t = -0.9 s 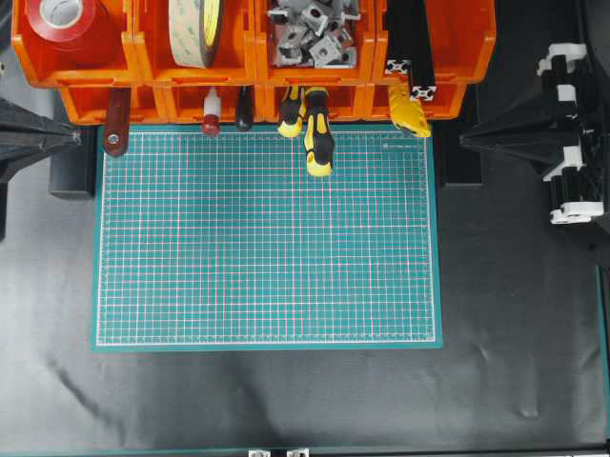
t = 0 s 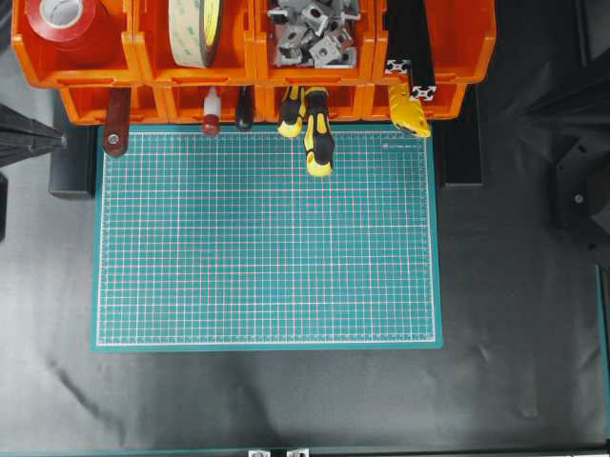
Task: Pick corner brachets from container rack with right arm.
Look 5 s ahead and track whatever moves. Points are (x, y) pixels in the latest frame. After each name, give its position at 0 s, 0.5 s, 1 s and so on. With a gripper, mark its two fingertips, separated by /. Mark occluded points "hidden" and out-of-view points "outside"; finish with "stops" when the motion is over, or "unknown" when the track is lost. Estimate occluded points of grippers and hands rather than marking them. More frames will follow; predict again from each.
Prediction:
robot's left gripper: (55, 125)/(55, 134) (52, 124)/(51, 133) (34, 119)/(33, 128) (31, 121)/(30, 129) (30, 121)/(29, 130) (29, 121)/(28, 130) (30, 125)/(29, 133) (30, 129)/(29, 138) stops
robot's right gripper: (528, 120)/(527, 108) (571, 47)/(572, 33) outside outside outside (295, 12)/outside (304, 46)/outside (297, 28)/outside (293, 45)/outside (292, 38)/outside (294, 30)/outside

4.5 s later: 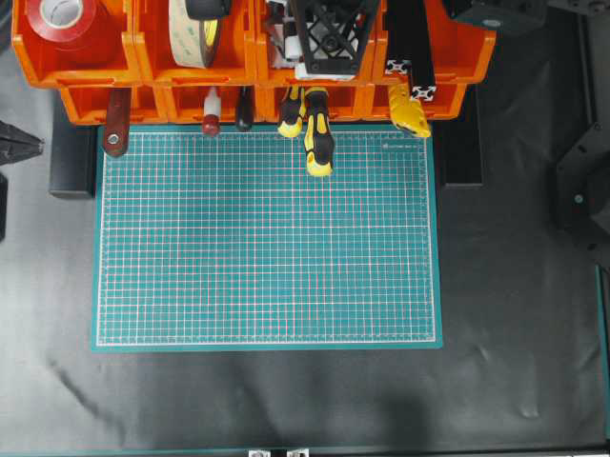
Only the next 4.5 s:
silver corner bracket: hidden hidden hidden hidden hidden (426, 34) (414, 170) (338, 237) (293, 263) (283, 262)
robot's left gripper: (28, 130)/(27, 139) (28, 130)/(27, 139) (28, 130)/(27, 138) (28, 130)/(27, 139) (20, 129)/(19, 138) (8, 129)/(7, 137) stops
robot's right gripper: (292, 37)/outside (294, 30)/outside (290, 19)/outside (293, 7)/outside outside (410, 61)/(418, 10) (403, 212)/(405, 172) (327, 284)/(325, 249) (279, 294)/(278, 262) (278, 294)/(277, 262)

